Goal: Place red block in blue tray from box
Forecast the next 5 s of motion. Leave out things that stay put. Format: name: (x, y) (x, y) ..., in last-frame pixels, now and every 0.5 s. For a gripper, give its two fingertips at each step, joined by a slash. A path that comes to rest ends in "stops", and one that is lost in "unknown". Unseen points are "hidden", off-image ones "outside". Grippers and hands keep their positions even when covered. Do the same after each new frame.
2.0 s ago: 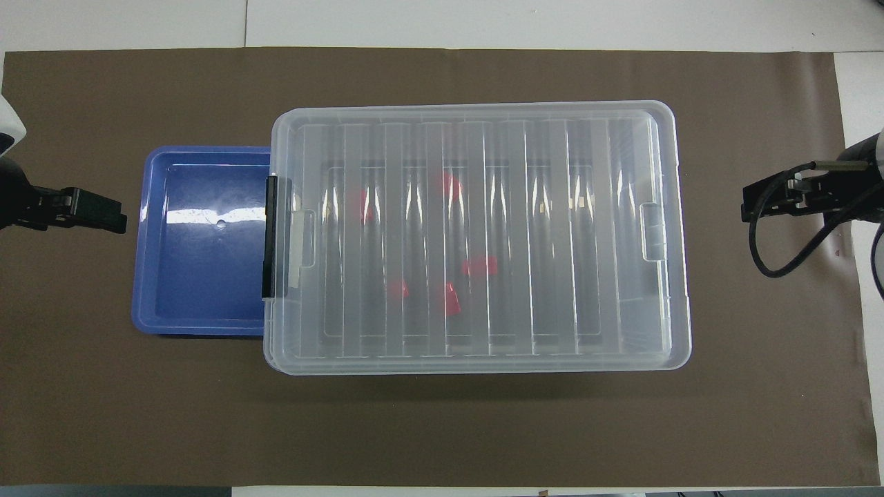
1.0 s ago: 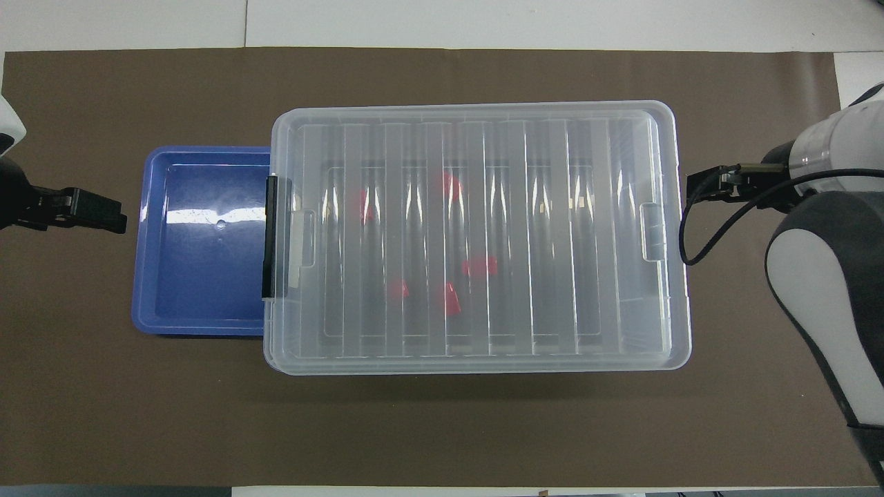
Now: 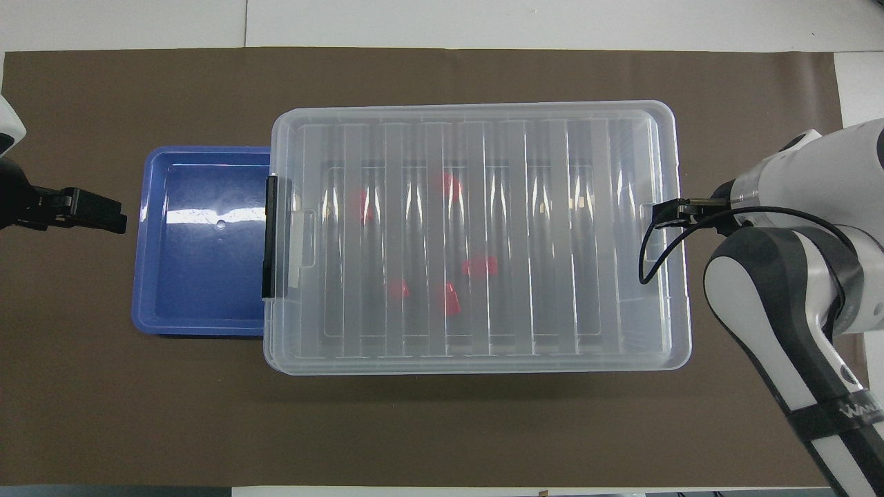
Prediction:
clear plastic box lid: (479, 236) (515, 236) (550, 237) (588, 239) (611, 239) (624, 239) stops
robot's left gripper: (114, 221)/(39, 220) (114, 221)/(39, 220) (114, 221)/(39, 220) (114, 221)/(39, 220) (114, 221)/(39, 220) (115, 221)/(41, 220) (165, 206)/(91, 201) (289, 200)/(221, 206) (363, 197)/(306, 208) (379, 195)/(329, 207) (382, 197)/(335, 207)
robot's right gripper: (721, 225)/(664, 221) (758, 220)/(702, 220) (799, 217)/(743, 221) (834, 220)/(777, 225) (856, 222)/(799, 230) (870, 223)/(812, 231) (874, 222)/(816, 230) outside/(825, 213) (831, 206)/(758, 211) (805, 220)/(731, 221) (793, 223)/(719, 224)

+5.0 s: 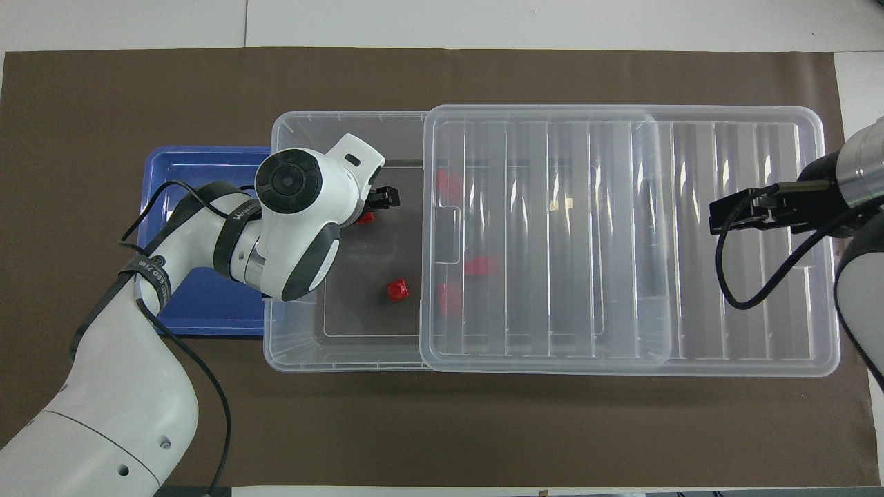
clear plastic box lid: (627, 239) (627, 239) (627, 239) (627, 239) (627, 239) (627, 239) (627, 239) (610, 238) (575, 236) (527, 236) (490, 236)
red block: (360, 206) (363, 206) (358, 202) (303, 213) (213, 217) (195, 229) (212, 228) stops
robot's left gripper: (382, 198)/(335, 207) (380, 198)/(344, 205) (363, 194)/(345, 198) (312, 206)/(291, 210) (227, 213)/(205, 214) (204, 226)/(184, 225) (221, 224)/(203, 223) (230, 224)/(191, 222) (217, 216)/(164, 212) (188, 205)/(126, 199) (171, 198)/(101, 190)
robot's right gripper: (793, 223)/(719, 224) (793, 223)/(719, 224) (794, 223)/(720, 224) (812, 223)/(744, 222) (863, 220)/(854, 221) (863, 226)/(863, 226) (835, 232)/(835, 232) (818, 231)/(818, 231) (778, 224)/(778, 224) (728, 220)/(728, 220) (693, 222)/(692, 222)

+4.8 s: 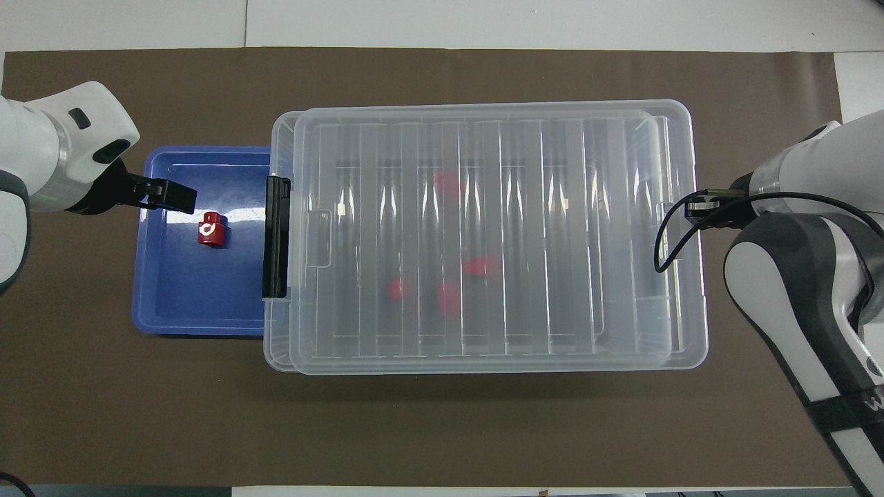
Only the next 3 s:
robot's left gripper: (184, 201)/(117, 194) (138, 194)/(65, 189) (133, 197)/(59, 193) (126, 196)/(51, 192) (109, 198)/(33, 195) (91, 205)/(17, 200) (86, 207)/(11, 201)
robot's right gripper: (701, 221)/(700, 221) (689, 222)/(688, 222) (716, 220)/(707, 219) (808, 218)/(740, 211) (823, 225)/(748, 216) (834, 220)/(759, 211) (830, 220)/(754, 211)

